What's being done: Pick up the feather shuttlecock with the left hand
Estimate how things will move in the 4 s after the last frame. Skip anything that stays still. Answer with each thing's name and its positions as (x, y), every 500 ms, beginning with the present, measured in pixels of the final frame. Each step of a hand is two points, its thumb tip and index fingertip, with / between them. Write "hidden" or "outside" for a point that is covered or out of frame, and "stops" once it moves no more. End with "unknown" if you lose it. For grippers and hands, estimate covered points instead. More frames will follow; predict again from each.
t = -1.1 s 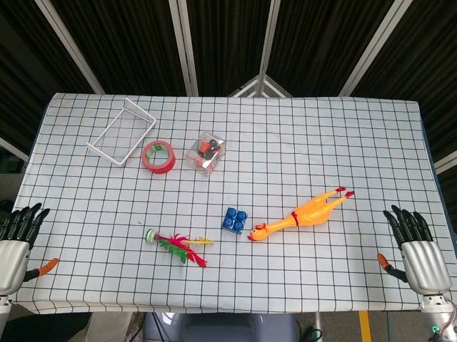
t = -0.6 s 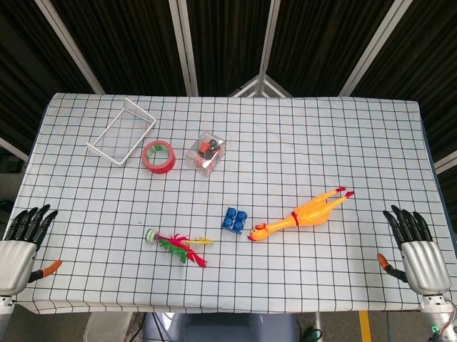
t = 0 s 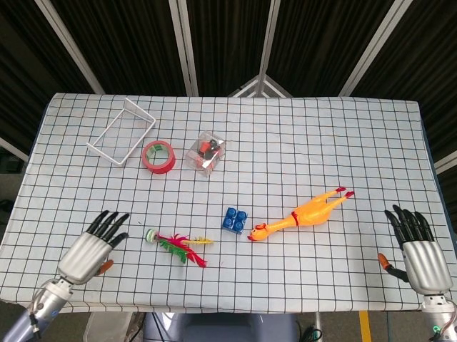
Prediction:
feather shuttlecock: (179, 246) (179, 246) (179, 246) (179, 246) (176, 246) (173, 233) (171, 222) (168, 219) (160, 221)
left robot hand: (112, 262)/(127, 235) (159, 259)/(171, 243) (173, 261)/(184, 247) (178, 260)/(186, 248) (175, 251)/(181, 239) (167, 236)/(172, 225) (161, 229)/(165, 219) (157, 226)/(161, 216) (153, 237)/(160, 211)

